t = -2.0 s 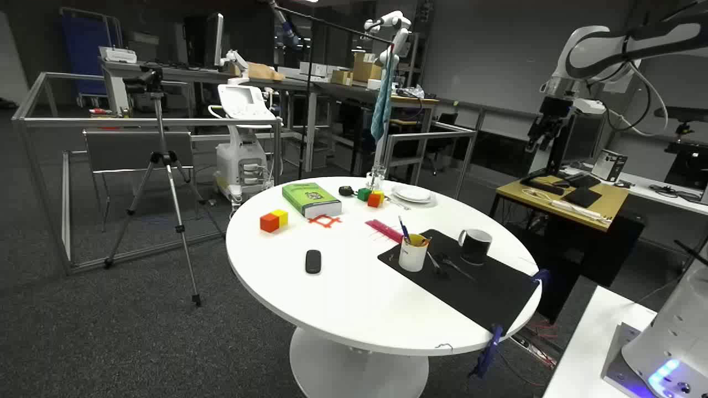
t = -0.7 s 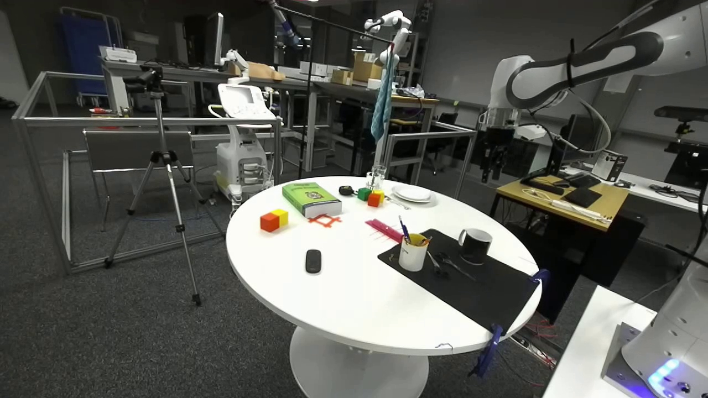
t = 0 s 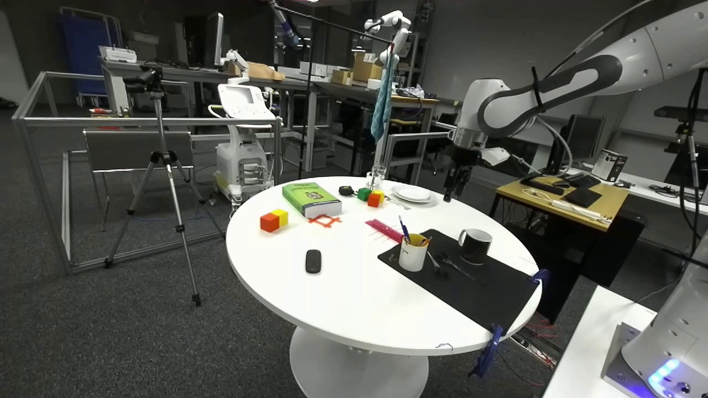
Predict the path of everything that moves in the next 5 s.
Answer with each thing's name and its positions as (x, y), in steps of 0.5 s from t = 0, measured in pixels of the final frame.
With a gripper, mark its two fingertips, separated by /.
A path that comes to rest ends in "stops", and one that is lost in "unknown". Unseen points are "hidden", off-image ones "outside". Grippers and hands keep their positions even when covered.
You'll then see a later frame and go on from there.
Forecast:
gripper: (457, 195)/(447, 202) (438, 206)/(428, 213) (429, 210)/(418, 217) (435, 212)/(424, 219) (423, 211)/(410, 218) (408, 214)/(394, 219) (399, 213)/(385, 218) (398, 212)/(385, 218) (396, 215)/(389, 220) stops

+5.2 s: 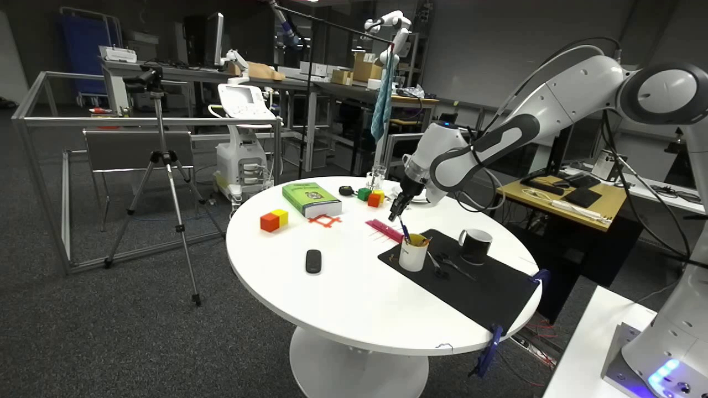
blue pen: (408, 240) (408, 240) (408, 240) (408, 240) (412, 240) (408, 230) (405, 219) (408, 203) (413, 187) (428, 185) (437, 200)
gripper: (396, 215)/(391, 220) (400, 213)/(389, 222) (399, 216)/(390, 223) (396, 220)/(393, 222) (398, 221)/(397, 221) (396, 217)/(395, 218) (393, 199)/(392, 199) (395, 178)/(394, 179) (403, 163)/(402, 163) (418, 163)/(417, 164) (430, 179)/(429, 179)

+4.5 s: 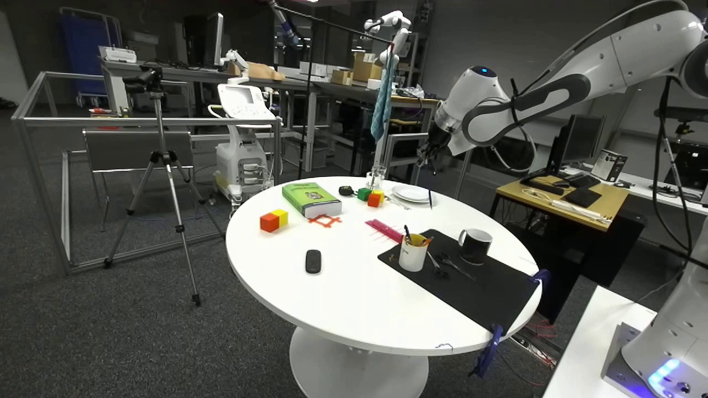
blue pen: (429, 185) (437, 201) (446, 218) (452, 230) (449, 239) (448, 246) (455, 251) (457, 255) (460, 258) stops
gripper: (419, 164)/(418, 164) (430, 181)/(430, 181) (433, 203)/(432, 204) (435, 215)/(435, 216) (432, 224)/(431, 225) (431, 231)/(430, 231) (437, 237)/(436, 238) (440, 236)/(436, 240) (428, 220)/(416, 229) (407, 203)/(393, 212) (407, 204)/(392, 212)

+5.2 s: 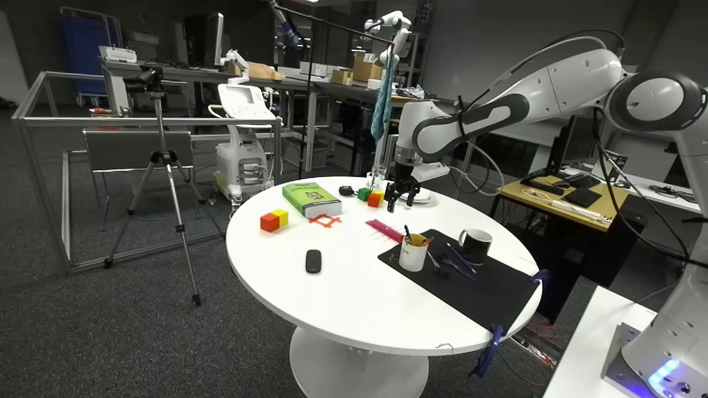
gripper: (408, 206)/(391, 212) (403, 213)/(381, 213) (402, 211)/(381, 212) (403, 215)/(382, 219) (404, 215)/(383, 218) (414, 217)/(395, 222) (420, 222)/(402, 229) (412, 223)/(394, 230) (410, 221)/(393, 229) (410, 222)/(397, 229) (407, 228)/(404, 230)

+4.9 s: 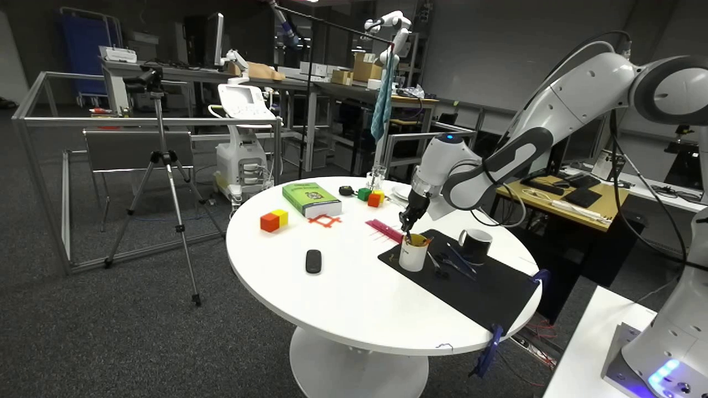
dark blue pen: (412, 245) (413, 245) (411, 239) (409, 218) (413, 199) (422, 200) (437, 214) (443, 229) (444, 239) (448, 245) (448, 247)
gripper: (408, 228)/(403, 230) (407, 229)/(405, 230) (405, 224)/(402, 224) (405, 200)/(402, 200) (410, 181)/(408, 181) (419, 184)/(417, 184) (429, 198)/(427, 198) (433, 214)/(431, 215) (433, 226)/(431, 228) (435, 232)/(433, 233) (436, 236)/(434, 237)

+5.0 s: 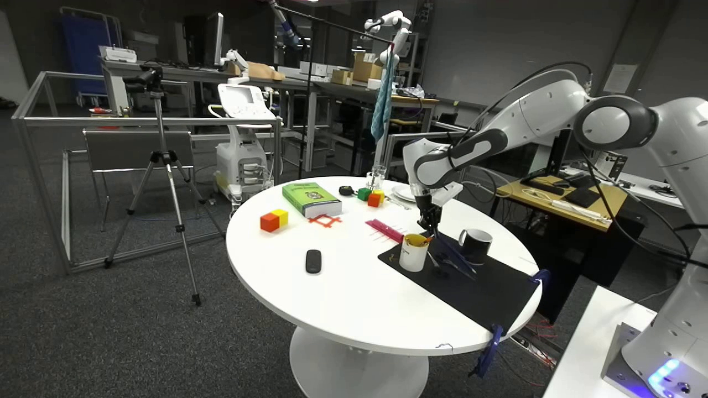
dark blue pen: (448, 247) (448, 249) (449, 253) (451, 256) (456, 260) stops
gripper: (436, 236)/(434, 237) (436, 238)/(435, 240) (437, 244)/(435, 246) (439, 241)/(432, 248) (430, 223)/(417, 234) (421, 205)/(407, 215) (418, 211)/(404, 219) (425, 218)/(418, 229) (424, 222)/(423, 235) stops

